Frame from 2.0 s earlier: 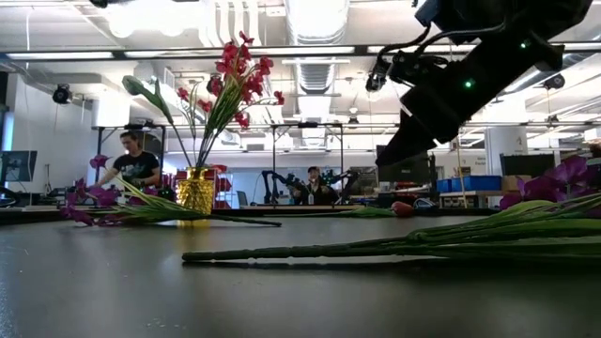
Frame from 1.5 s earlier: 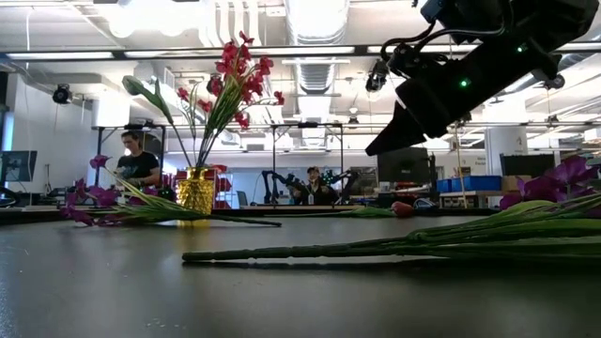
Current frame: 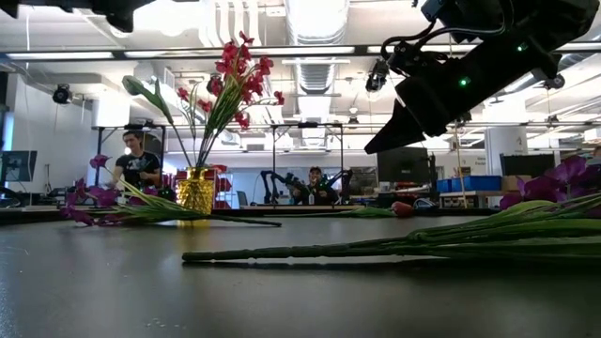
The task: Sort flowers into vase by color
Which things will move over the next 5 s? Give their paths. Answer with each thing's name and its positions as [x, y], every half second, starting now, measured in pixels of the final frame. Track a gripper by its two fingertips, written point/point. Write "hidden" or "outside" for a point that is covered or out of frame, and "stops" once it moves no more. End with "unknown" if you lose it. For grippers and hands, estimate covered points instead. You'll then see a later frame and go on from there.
purple flower bunch: [139, 204] [139, 204] [139, 204] [139, 204] [139, 204] [139, 204] [139, 204] [139, 204] [139, 204] [137, 201] [139, 180]
right gripper: [368, 154]/[364, 148] [372, 160]/[369, 154] [377, 166]/[373, 160] [382, 172]/[378, 167] [359, 166]/[354, 160] [336, 161]/[329, 152] [313, 155]/[304, 145] [216, 189]/[213, 179] [181, 217]/[193, 211] [186, 223]/[193, 220] [186, 199]/[191, 196]

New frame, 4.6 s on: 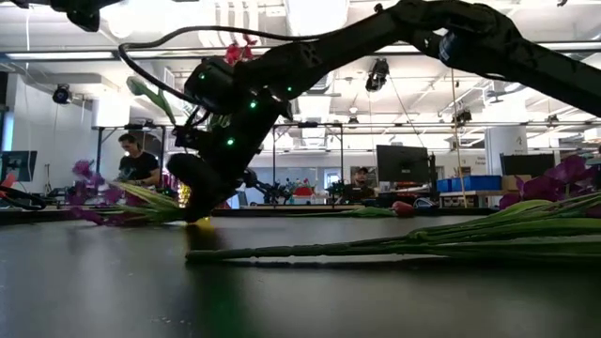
purple flower bunch: [137, 201] [139, 175] [199, 89] [244, 23] [154, 28] hidden hidden hidden hidden [33, 26] hidden
right gripper: [188, 223]/[193, 221] [186, 192]/[191, 190] [224, 116]/[226, 113] [232, 25]/[235, 23] outside outside outside outside outside outside outside

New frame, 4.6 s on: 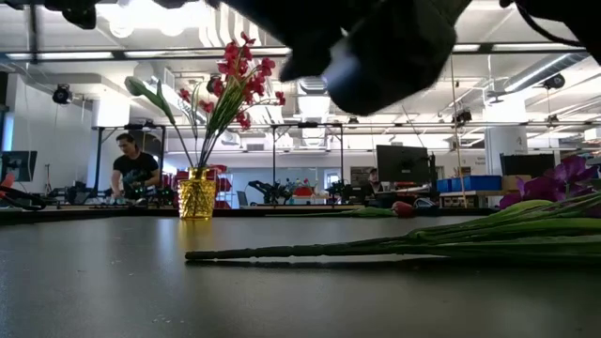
purple flower bunch: [33, 26] hidden hidden hidden hidden [290, 31] [325, 25] [296, 25] [248, 29] [227, 32] [210, 34]
left gripper: outside outside outside outside outside outside outside [192, 45]/[187, 47] [193, 57]/[192, 61] [200, 38]/[208, 48] [204, 23]/[220, 38]

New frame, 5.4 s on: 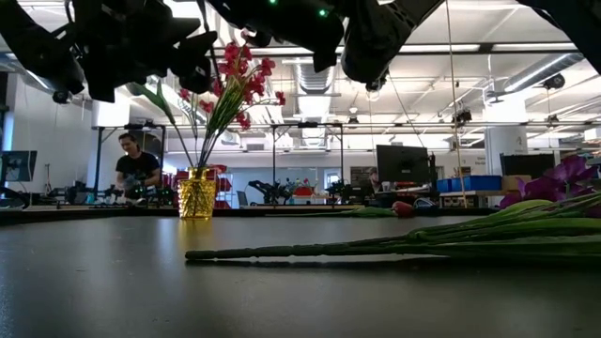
left gripper: [201, 22]/[218, 35] [207, 12]/[216, 21] [214, 29]/[217, 32] [218, 37]/[219, 40] outside outside outside outside outside outside outside
right gripper: [198, 0]/[202, 0] [197, 0]/[201, 0] [175, 0]/[210, 6] [188, 0]/[211, 13] [227, 22]/[236, 33] [276, 58]/[279, 62] [325, 94]/[322, 90] [334, 101]/[331, 96] stops

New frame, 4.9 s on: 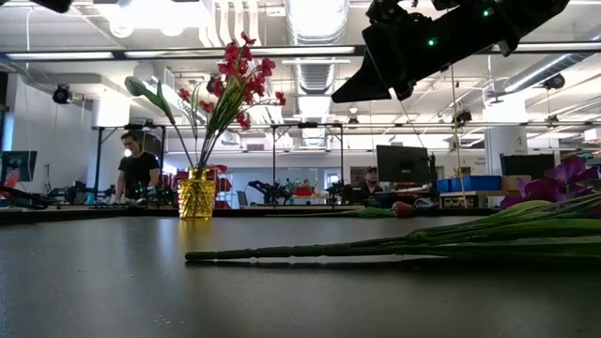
purple flower bunch: hidden hidden hidden hidden hidden [9, 9] [23, 14] [60, 10] [79, 10] [99, 11] [99, 11]
right gripper: [335, 102]/[332, 97] [335, 102]/[332, 97] [335, 102]/[332, 97] [335, 102]/[332, 97] [335, 102]/[332, 97] [335, 102]/[331, 97] [334, 101]/[331, 96] [339, 105]/[335, 99] [359, 122]/[355, 117] [380, 139]/[376, 134] [374, 171]/[371, 167]

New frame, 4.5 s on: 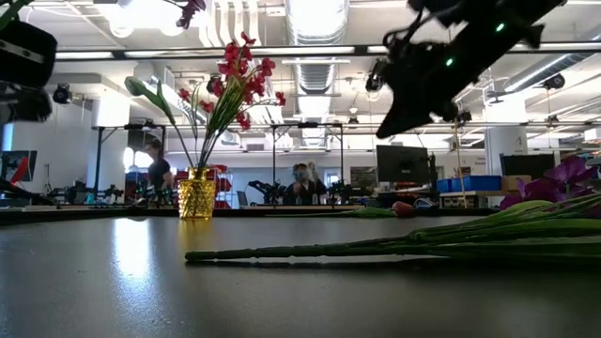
red tulip: [362, 211] [362, 211] [362, 211] [370, 211] [377, 180] [375, 118] [353, 97] [295, 74] [270, 60] [266, 57] [263, 55]
left gripper: outside outside [97, 28]/[94, 33] [99, 23]/[96, 28] [100, 9]/[96, 13] outside outside [157, 22]/[124, 14] [206, 31]/[172, 16] [237, 49]/[225, 34] [225, 58]/[224, 45]
right gripper: [380, 139]/[376, 134] [374, 171]/[371, 167] [368, 204]/[367, 199] [372, 217]/[372, 213] [381, 186]/[380, 182] [385, 123]/[382, 119] [367, 99]/[363, 96] [315, 78]/[310, 75] [294, 66]/[290, 63] [290, 62]/[285, 59] [287, 61]/[284, 58]

